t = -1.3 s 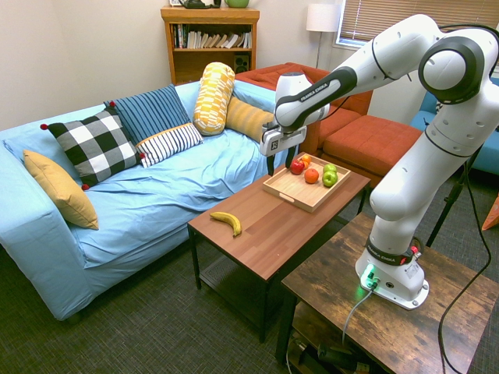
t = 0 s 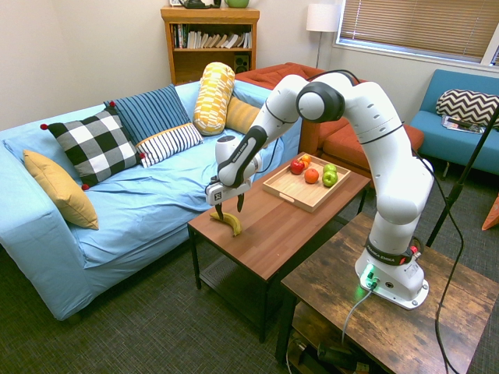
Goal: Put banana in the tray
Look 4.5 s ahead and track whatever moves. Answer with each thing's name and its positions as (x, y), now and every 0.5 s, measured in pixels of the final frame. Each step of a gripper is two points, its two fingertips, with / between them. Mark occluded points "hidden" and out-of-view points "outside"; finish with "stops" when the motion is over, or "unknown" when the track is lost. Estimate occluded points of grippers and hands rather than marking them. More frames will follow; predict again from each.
yellow banana: (228, 221) (228, 221) (228, 221) (228, 221) (225, 219) (236, 193) (264, 177) (287, 175) (294, 182) (297, 185)
robot gripper: (222, 220)/(239, 212) (223, 224)/(241, 216) (225, 229)/(242, 221) (227, 228)/(239, 221) (228, 224)/(236, 219) (238, 199)/(246, 195) (266, 184)/(274, 180) (288, 181)/(295, 178) (294, 188)/(302, 184) (298, 191)/(306, 188)

